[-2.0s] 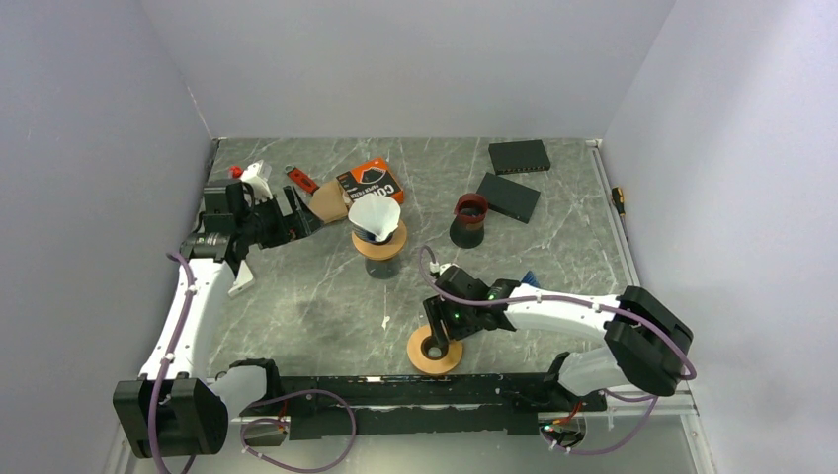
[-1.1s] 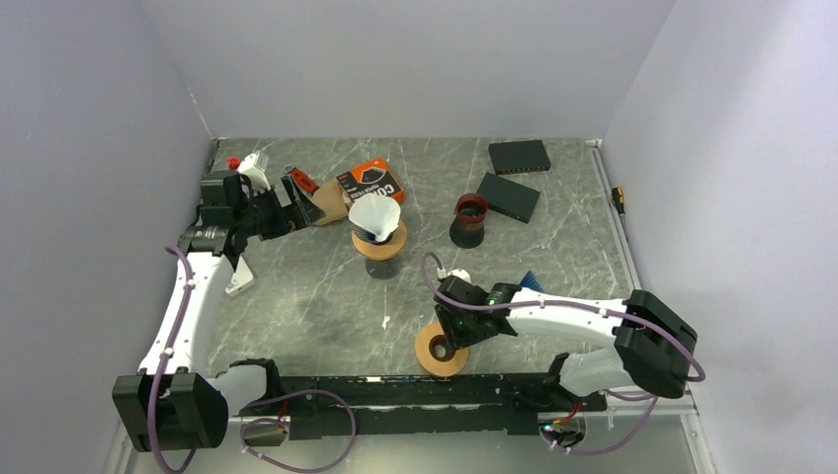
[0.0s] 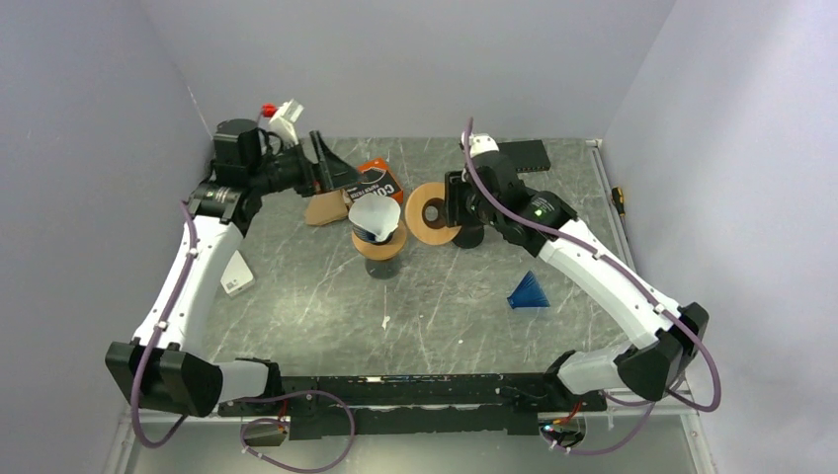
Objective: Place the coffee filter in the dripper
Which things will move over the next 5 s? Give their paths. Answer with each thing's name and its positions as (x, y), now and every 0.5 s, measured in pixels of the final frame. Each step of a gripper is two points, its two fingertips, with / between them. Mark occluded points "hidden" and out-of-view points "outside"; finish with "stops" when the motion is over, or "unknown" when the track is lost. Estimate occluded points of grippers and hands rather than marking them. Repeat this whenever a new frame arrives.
wooden ring holder: (432, 213) (417, 185) (411, 179) (406, 173) (405, 169) (417, 170) (428, 171) (447, 181) (458, 190) (468, 199) (472, 203)
robot's left gripper: (344, 181)/(364, 176) (386, 182)/(400, 180) (396, 182)/(396, 182) (384, 177)/(385, 177) (381, 168)/(381, 168) (379, 172)/(379, 172) (358, 176)/(374, 177) (294, 188)/(329, 184) (297, 209)/(331, 204) (310, 213)/(340, 206) (314, 212)/(343, 205)
robot's right gripper: (444, 211)/(462, 208) (428, 181)/(445, 177) (424, 181)/(442, 176) (429, 174)/(462, 171) (429, 174)/(437, 173) (426, 172)/(426, 172) (446, 170)/(446, 171) (494, 193)/(494, 194) (491, 205)/(492, 206) stops

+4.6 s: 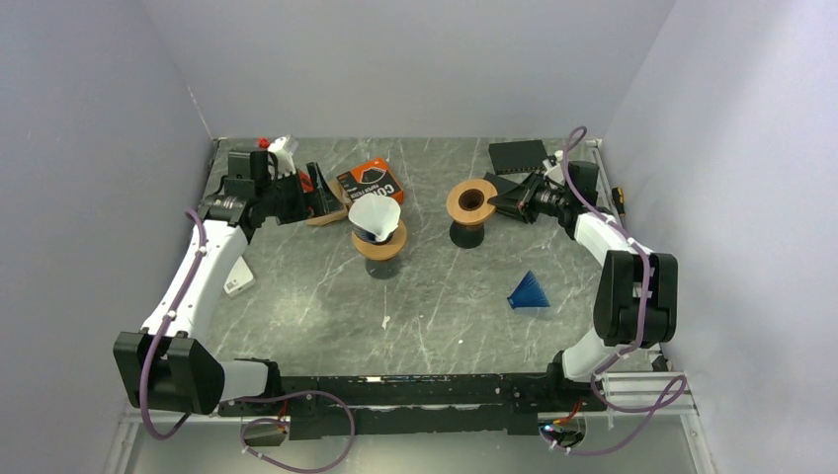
blue cone dripper: (528, 293) (528, 293) (528, 293) (528, 293) (528, 293) (523, 293) (519, 288) (510, 251) (502, 214) (495, 188) (491, 191)
robot's left gripper: (312, 213)/(342, 205) (314, 212)/(343, 205) (312, 209)/(343, 203) (313, 211)/(343, 206) (314, 210)/(344, 206) (307, 212)/(339, 209) (300, 219)/(334, 215) (288, 228)/(324, 223) (285, 233)/(321, 227) stops
robot's right gripper: (490, 203)/(491, 204) (489, 202)/(497, 215) (502, 199)/(525, 215) (515, 247)/(545, 265) (519, 273)/(541, 286) (521, 278)/(526, 281) (521, 273)/(521, 273) (546, 212)/(547, 212) (511, 176)/(512, 176) (480, 171)/(480, 171) (478, 179)/(478, 179)

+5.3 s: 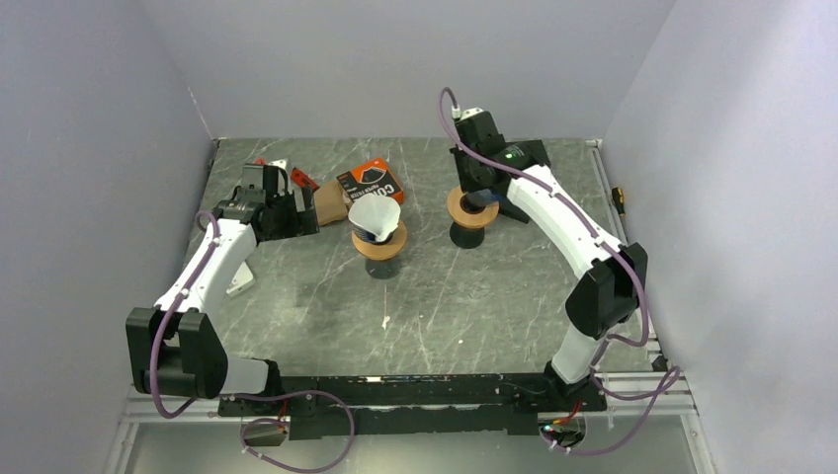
robot's left gripper: (281, 234)/(317, 228) (280, 234)/(316, 228) (279, 225)/(316, 219) (297, 172)/(330, 163) (389, 147)/(416, 146) (446, 181)/(467, 181) (449, 182)/(464, 183) (452, 187)/(462, 187) (452, 193)/(460, 193) (446, 175)/(467, 177) (345, 122)/(375, 121)
robot's right gripper: (469, 183)/(469, 183) (451, 196)/(462, 192) (431, 196)/(466, 185) (472, 176)/(506, 179) (501, 178)/(522, 192) (495, 183)/(507, 193) (493, 189)/(502, 197) (491, 192)/(500, 199) (487, 195)/(495, 201) (489, 183)/(505, 194) (494, 184)/(514, 194)

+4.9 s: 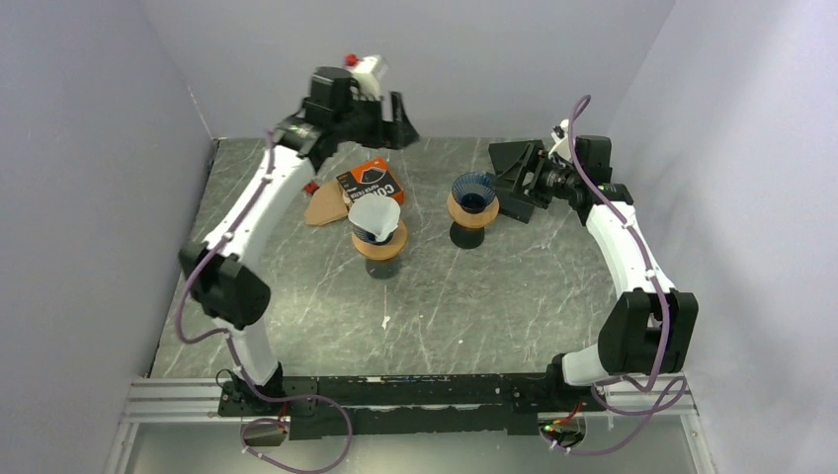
brown paper coffee filter: (326, 204) (326, 204) (326, 204) (326, 204) (328, 204) (331, 203) (321, 200) (303, 173) (350, 174) (411, 183) (472, 191)
robot's left gripper: (389, 134)/(417, 136) (297, 178)/(319, 164) (303, 219)/(314, 202) (301, 222)/(312, 206) (310, 214)/(317, 204) (315, 215)/(315, 214) (307, 195)/(307, 195) (295, 163)/(295, 163) (348, 129)/(348, 129) (428, 144)/(428, 144) (448, 181)/(448, 181)
robot's right gripper: (493, 183)/(511, 194) (495, 187)/(516, 198) (495, 188)/(517, 199) (494, 193)/(516, 204) (494, 192)/(515, 203) (493, 193)/(514, 204) (493, 192)/(515, 202) (497, 178)/(520, 188) (500, 167)/(525, 176) (507, 160)/(536, 169) (507, 153)/(535, 157)

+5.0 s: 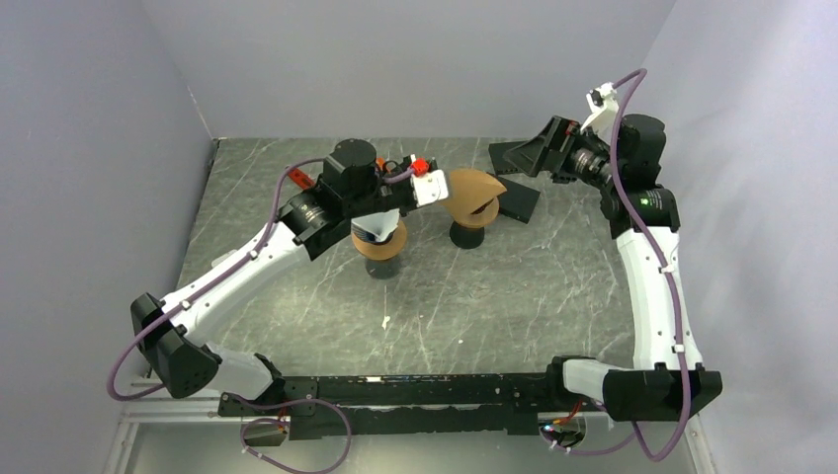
brown paper coffee filter: (473, 191) (471, 204) (470, 217) (471, 219) (482, 199) (494, 178) (492, 171) (484, 179) (481, 184) (476, 185) (469, 186)
robot's left gripper: (448, 181)/(448, 181) (446, 192)/(446, 192) (448, 204)/(448, 204) (449, 205)/(449, 205) (446, 174)/(450, 221) (421, 149)/(450, 186) (434, 140)/(468, 153) (437, 163)/(467, 160) (444, 182)/(473, 177) stops
robot's right gripper: (507, 153)/(535, 157) (469, 171)/(491, 162) (463, 192)/(480, 182) (464, 202)/(469, 197) (467, 195)/(467, 194) (504, 159)/(505, 159) (496, 161)/(496, 161) (490, 171)/(490, 171) (485, 174)/(486, 174) stops

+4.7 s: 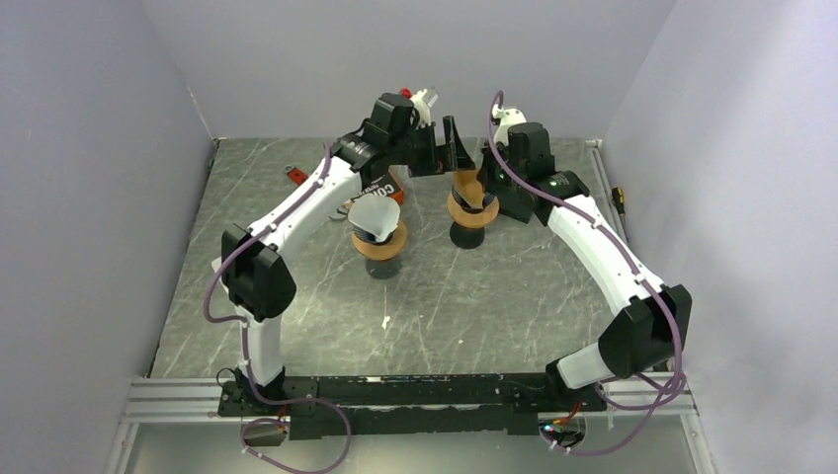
robot's left gripper: (445, 171)/(474, 166) (436, 186)/(464, 182) (437, 186)/(463, 183) (438, 188)/(464, 188) (439, 190)/(464, 190) stops
robot's right gripper: (480, 176)/(480, 176) (482, 173)/(485, 173) (479, 177)/(496, 174) (479, 187)/(500, 185) (480, 191)/(500, 190) (477, 196)/(497, 195) (479, 195)/(496, 194) (477, 196)/(502, 195) (482, 194)/(510, 193) stops

